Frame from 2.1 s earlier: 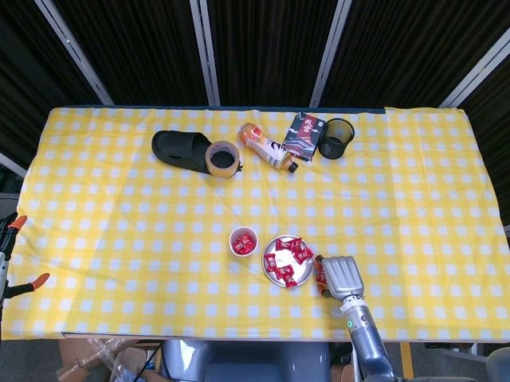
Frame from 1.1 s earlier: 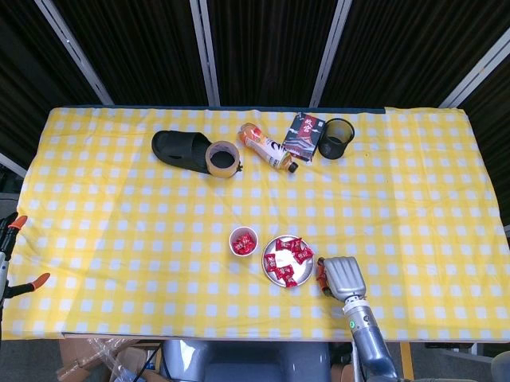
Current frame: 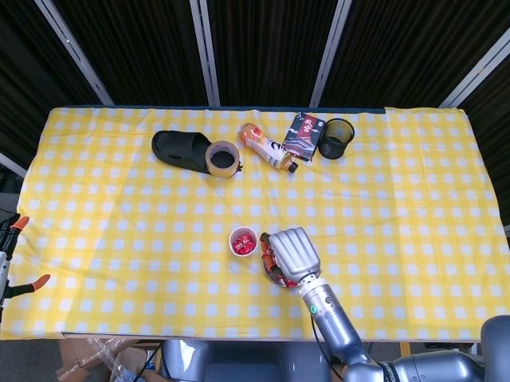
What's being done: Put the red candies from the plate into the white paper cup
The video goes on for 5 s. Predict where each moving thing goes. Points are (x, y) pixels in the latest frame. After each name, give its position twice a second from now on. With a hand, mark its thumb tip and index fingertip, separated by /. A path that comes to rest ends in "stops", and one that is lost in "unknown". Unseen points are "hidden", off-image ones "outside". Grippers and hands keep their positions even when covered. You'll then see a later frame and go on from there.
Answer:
red wrapped candy: (269, 253) (254, 249) (245, 244) (240, 243) stops
right robot hand: (265, 256)/(265, 251) (250, 251)/(250, 245) (242, 247)/(241, 242) (243, 249)/(238, 237) (273, 255)/(266, 237) (296, 281)/(288, 260) (294, 292)/(287, 272) (290, 288)/(287, 274) (290, 287)/(287, 276) (290, 287)/(288, 278) (293, 282)/(290, 272)

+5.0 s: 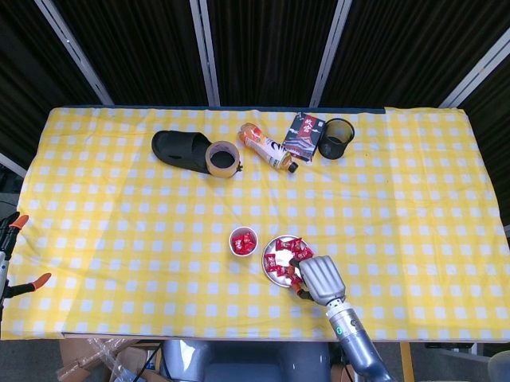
red wrapped candy: (296, 279) (286, 259) (260, 250) (247, 246) (245, 249) stops
right robot hand: (294, 283)/(291, 274) (283, 264)/(281, 252) (259, 255)/(255, 244) (246, 250)/(241, 237) (246, 247)/(237, 223) (257, 253)/(248, 226) (271, 259)/(262, 231) (289, 281)/(281, 249) (283, 278)/(276, 247) (280, 276)/(274, 254) (279, 275)/(275, 262)

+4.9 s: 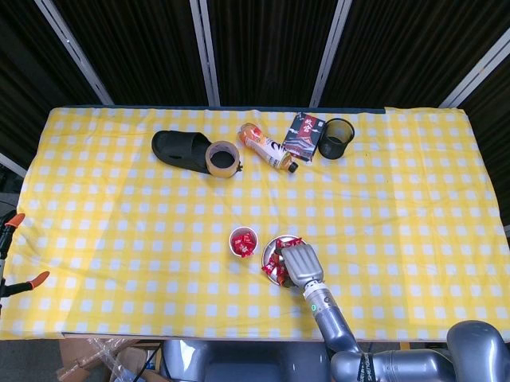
red wrapped candy: (284, 270) (284, 268) (287, 267) (292, 267) (293, 267) (292, 267) (284, 251) (257, 244) (249, 241) (246, 243) (245, 244)
right robot hand: (279, 275)/(275, 262) (280, 273)/(279, 265) (283, 272)/(281, 264) (288, 271)/(287, 264) (289, 270)/(288, 265) (287, 267)/(286, 263) (278, 254)/(277, 248) (253, 247)/(251, 242) (245, 243)/(244, 237) (245, 241)/(239, 232) (254, 243)/(248, 232)

